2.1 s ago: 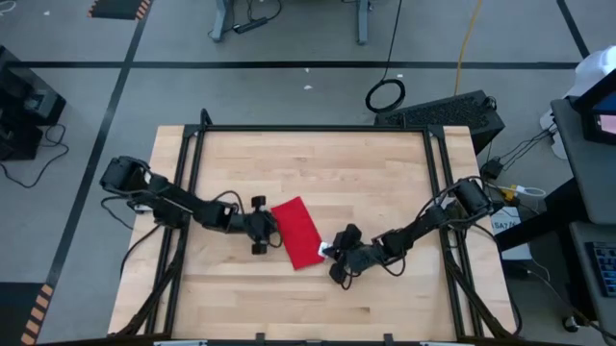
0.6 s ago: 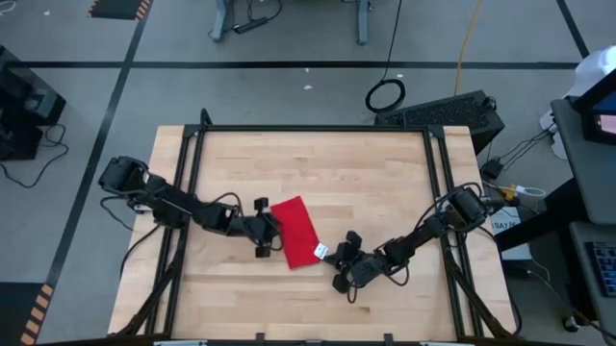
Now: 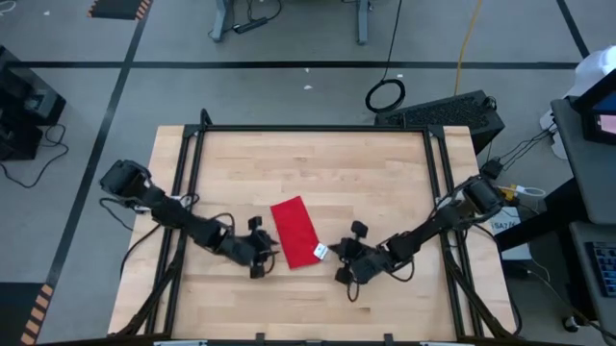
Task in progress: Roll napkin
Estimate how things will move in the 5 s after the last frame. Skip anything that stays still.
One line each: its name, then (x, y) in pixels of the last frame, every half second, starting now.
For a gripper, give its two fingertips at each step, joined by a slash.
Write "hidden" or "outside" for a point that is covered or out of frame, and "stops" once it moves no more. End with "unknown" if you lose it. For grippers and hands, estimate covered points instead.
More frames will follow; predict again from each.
red cloth napkin: (295, 233) (302, 232) (305, 238) (308, 243) stops
robot's left gripper: (279, 244)/(280, 252) (285, 234)/(286, 242) (289, 237)/(289, 245) (288, 275)/(287, 284) (290, 274)/(283, 283) (293, 266)/(286, 272) (296, 266)/(289, 271) (298, 275)/(297, 275) (298, 271)/(298, 272) stops
robot's right gripper: (329, 247)/(329, 247) (322, 251)/(322, 251) (325, 265)/(325, 265) (333, 284)/(333, 276) (329, 287)/(330, 277) (329, 285)/(330, 275) (327, 281)/(328, 271) (330, 287)/(330, 277) (339, 285)/(338, 276) (331, 282)/(329, 269) (328, 272)/(323, 261)

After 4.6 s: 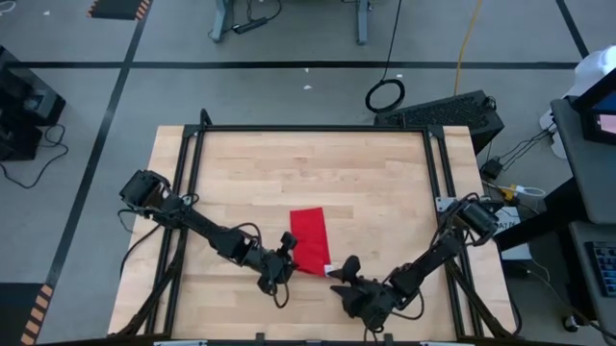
red cloth napkin: (310, 242) (310, 242) (310, 240) (310, 240) (308, 233) (307, 223) (306, 218) (304, 217) (307, 221) (313, 228) (315, 230)
robot's left gripper: (298, 267)/(298, 267) (298, 267)/(298, 267) (299, 266)/(299, 266) (299, 266)/(298, 267) (297, 260)/(294, 271) (292, 253)/(291, 264) (304, 242)/(304, 254) (304, 236)/(304, 244) (305, 246)/(305, 248) (308, 256)/(308, 257) (309, 256)/(308, 258)
robot's right gripper: (330, 280)/(328, 268) (328, 273)/(322, 262) (329, 273)/(324, 263) (327, 268)/(327, 266) (324, 260)/(324, 260) (315, 255)/(315, 255) (308, 245)/(308, 245) (304, 242)/(304, 242) (317, 261)/(315, 246) (313, 270)/(312, 257) (308, 260)/(309, 249)

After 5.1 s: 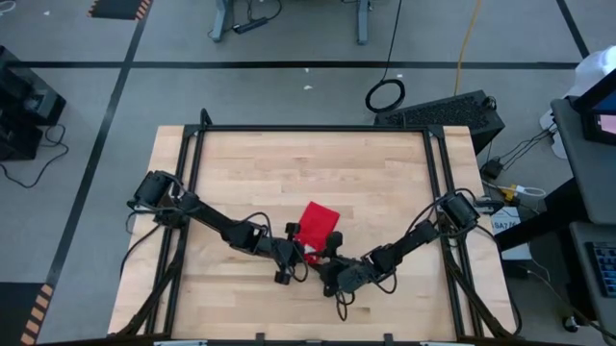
red cloth napkin: (315, 231) (314, 231) (313, 232) (312, 232) (312, 232) (312, 233) (307, 243) (314, 248) stops
robot's left gripper: (309, 257)/(308, 258) (308, 258)/(308, 259) (300, 252)/(299, 264) (271, 251)/(273, 263) (283, 249)/(284, 260) (286, 248)/(286, 256) (292, 268)/(292, 269) stops
robot's right gripper: (307, 262)/(308, 253) (307, 260)/(307, 257) (308, 258)/(308, 258) (308, 256)/(308, 255) (308, 255)/(308, 255) (308, 255)/(308, 255) (309, 260)/(309, 259) (319, 279)/(319, 268) stops

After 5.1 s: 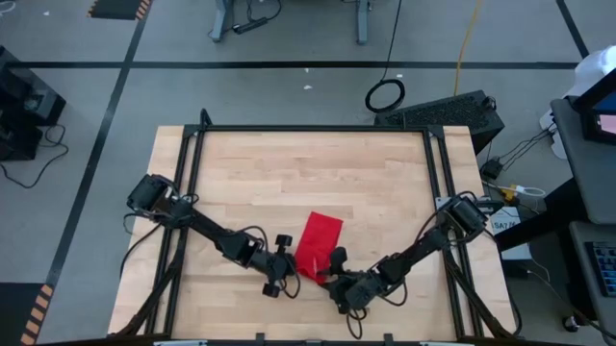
red cloth napkin: (318, 246) (318, 244) (316, 238) (319, 238) (321, 237) (321, 244) (322, 269) (322, 266) (322, 264) (321, 259) (319, 253)
robot's left gripper: (296, 270)/(296, 271) (298, 268)/(297, 270) (294, 263)/(294, 275) (292, 256)/(293, 267) (298, 254)/(299, 265) (302, 265)/(302, 266) (301, 283)/(300, 285) (300, 286)/(300, 287) (301, 277)/(300, 278) (280, 233)/(281, 235) (293, 263)/(293, 264)
robot's right gripper: (320, 280)/(318, 271) (319, 273)/(319, 273) (320, 267)/(320, 266) (319, 260)/(319, 260) (320, 258)/(320, 258) (320, 259)/(320, 259) (329, 286)/(328, 277) (336, 295)/(338, 281) (342, 265)/(342, 264) (323, 223)/(323, 223) (328, 260)/(328, 260)

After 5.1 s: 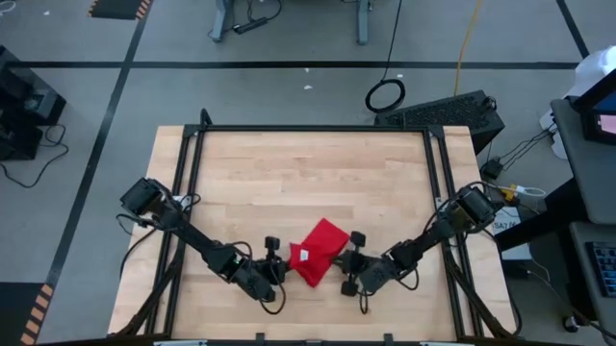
red cloth napkin: (319, 252) (318, 250) (317, 248) (316, 248) (316, 253) (316, 252) (316, 250) (317, 246) (317, 239) (314, 231) (313, 230)
robot's left gripper: (294, 265)/(294, 266) (295, 267)/(295, 268) (298, 250)/(297, 251) (293, 266)/(292, 267) (291, 266)/(291, 267) (291, 265)/(291, 266) (289, 263)/(289, 263) (290, 259)/(289, 259) (291, 250)/(291, 251) stops
robot's right gripper: (328, 259)/(328, 259) (329, 247)/(329, 247) (317, 235)/(317, 234) (321, 232)/(321, 231) (300, 237)/(300, 237) (287, 245)/(287, 244) (290, 253)/(290, 253) (300, 271)/(300, 270) (317, 288)/(317, 288) (318, 277)/(318, 268) (314, 288)/(313, 270)

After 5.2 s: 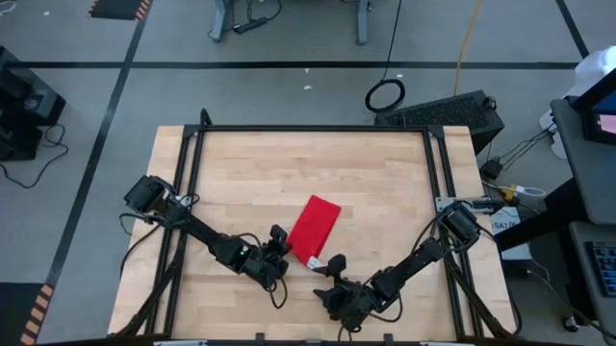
red cloth napkin: (313, 230) (313, 225) (311, 223) (311, 223) (309, 230) (308, 244) (311, 251) (313, 255) stops
robot's left gripper: (292, 247)/(291, 247) (291, 243)/(291, 244) (291, 242)/(290, 243) (290, 242)/(290, 243) (290, 245)/(289, 246) (290, 277)/(289, 278) (291, 269)/(290, 270) (295, 278)/(295, 279) (295, 284)/(295, 285) stops
robot's right gripper: (313, 285)/(313, 266) (308, 267)/(308, 248) (310, 262)/(310, 247) (312, 255)/(313, 246) (313, 255)/(313, 254) (316, 282)/(316, 282) (318, 275)/(318, 274) (321, 288)/(321, 288) (320, 294)/(320, 293) (323, 294)/(320, 283) (324, 300)/(324, 283)

